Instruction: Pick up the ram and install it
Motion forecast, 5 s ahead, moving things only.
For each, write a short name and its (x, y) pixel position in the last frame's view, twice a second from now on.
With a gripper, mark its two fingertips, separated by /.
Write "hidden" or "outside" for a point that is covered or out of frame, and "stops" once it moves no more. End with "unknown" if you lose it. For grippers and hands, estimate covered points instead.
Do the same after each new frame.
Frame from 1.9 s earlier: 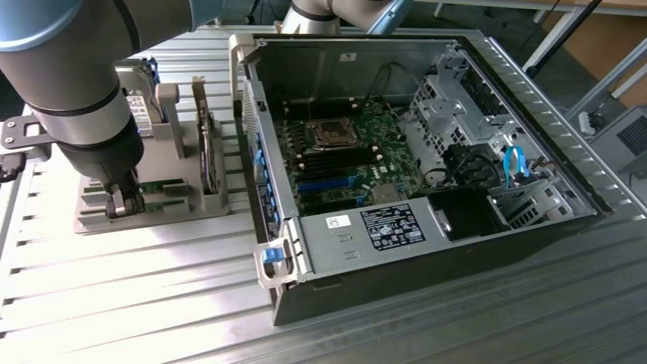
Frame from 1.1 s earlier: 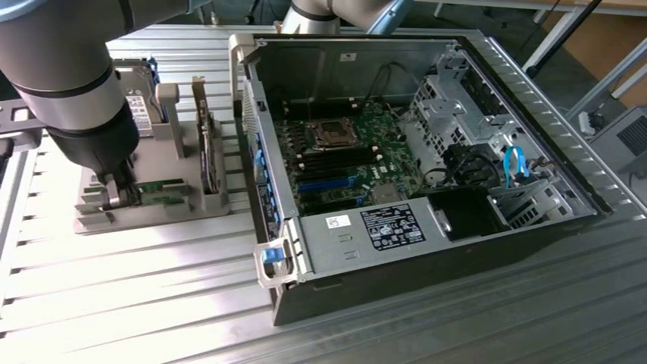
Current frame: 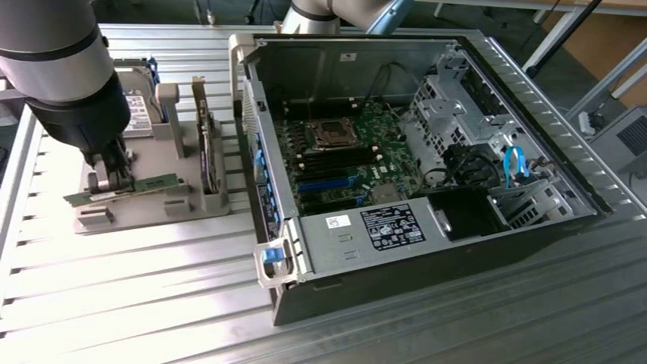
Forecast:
green RAM stick: (120, 190) (117, 185) (113, 179) (110, 174) (108, 170) (106, 167) (103, 162) (100, 156) (96, 150) (93, 145) (91, 142)
gripper: (125, 185)/(125, 187) (122, 181)/(122, 183) (116, 169)/(116, 171) (115, 167)/(115, 169) (114, 166)/(114, 167) (112, 161)/(112, 163) (109, 156)/(110, 158) (107, 150)/(107, 152) (102, 142)/(103, 144) (100, 139)/(101, 141) (99, 136)/(99, 138)

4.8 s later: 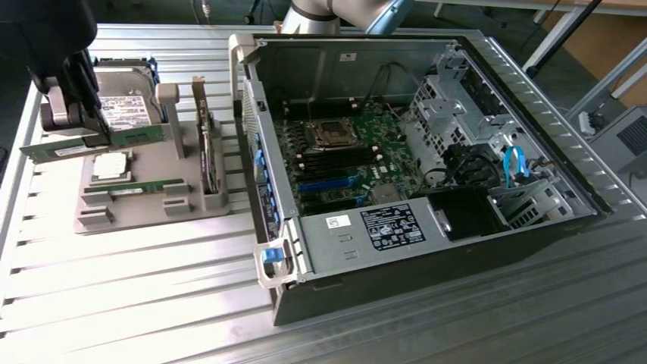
green RAM stick: (92, 144) (89, 140) (88, 138) (87, 138) (85, 137) (83, 137) (84, 135) (89, 131) (93, 127) (100, 124) (113, 125)
gripper: (100, 137)/(100, 139) (98, 133)/(98, 135) (97, 131)/(97, 134) (96, 131)/(96, 133) (94, 126)/(94, 128) (93, 130)/(93, 132) (91, 127)/(91, 129) (89, 124)/(89, 126) (90, 117)/(90, 119) (112, 117)/(112, 119) (126, 117)/(126, 119)

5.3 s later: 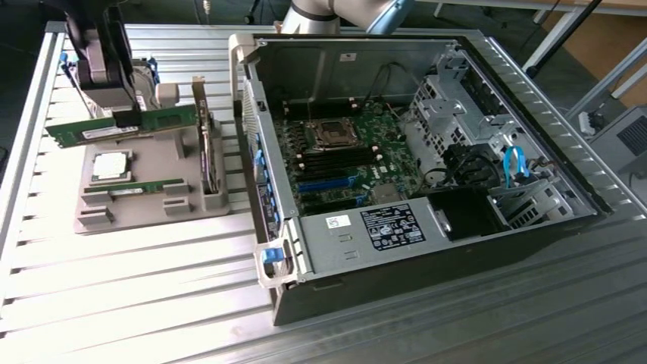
green RAM stick: (121, 125) (130, 127) (138, 128) (148, 130) (158, 132) (168, 134) (184, 137) (202, 140) (221, 143) (239, 146) (246, 141)
gripper: (132, 118)/(132, 120) (139, 119)/(139, 121) (147, 120)/(148, 122) (156, 122)/(157, 124) (167, 124)/(167, 126) (175, 126)/(175, 128) (187, 128)/(188, 130) (208, 131)/(209, 133) (221, 134)/(222, 135) (246, 138)/(247, 139) (254, 134)/(254, 135)

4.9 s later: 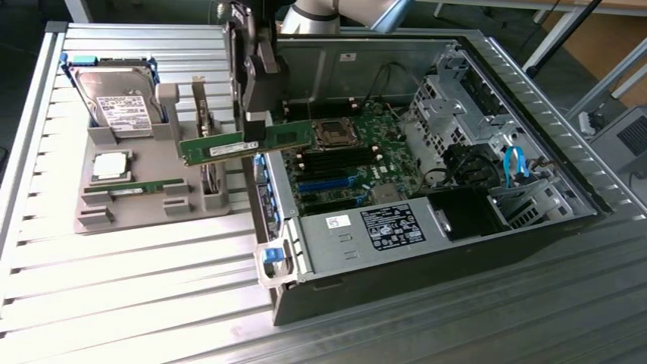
green RAM stick: (246, 143) (249, 137) (254, 133) (259, 129) (266, 126) (276, 119) (289, 107) (304, 102) (314, 102) (321, 101) (324, 101)
gripper: (253, 135)/(254, 136) (256, 130)/(257, 131) (260, 125)/(261, 126) (265, 122)/(266, 124) (272, 120)/(273, 122) (283, 110)/(284, 112) (292, 99)/(292, 101) (309, 96)/(310, 98) (318, 96)/(319, 97) (326, 95)/(326, 97) (329, 95)/(330, 97)

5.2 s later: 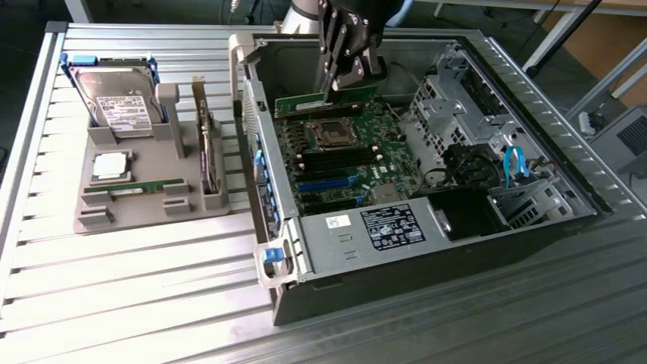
green RAM stick: (326, 101) (330, 101) (335, 101) (342, 101) (353, 100) (361, 100) (370, 99) (380, 98) (389, 95) (397, 92) (405, 88)
gripper: (331, 95)/(331, 97) (335, 95)/(336, 97) (340, 95)/(341, 96) (351, 94)/(352, 96) (360, 94)/(361, 95) (367, 93)/(367, 95) (377, 93)/(378, 95) (385, 92)/(386, 94) (400, 92)/(401, 93) (410, 87)/(411, 89) (410, 81)/(411, 83)

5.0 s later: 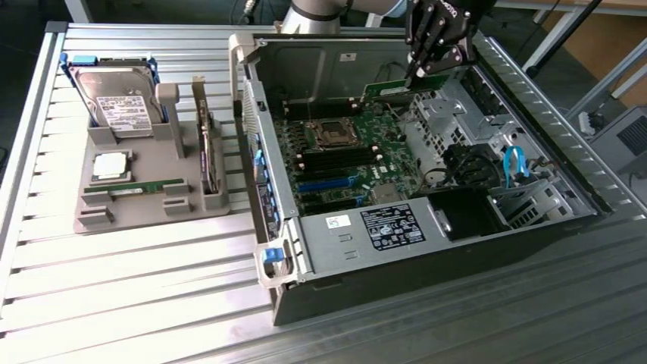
green RAM stick: (405, 88) (404, 89) (404, 90) (402, 93) (400, 97) (398, 100) (397, 103) (396, 106) (394, 108) (393, 111) (392, 113)
gripper: (410, 81)/(411, 83) (410, 81)/(411, 83) (408, 84)/(409, 86) (407, 88)/(408, 90) (405, 91)/(406, 93) (403, 95)/(404, 96) (402, 98)/(403, 100) (400, 101)/(401, 103) (399, 104)/(400, 106) stops

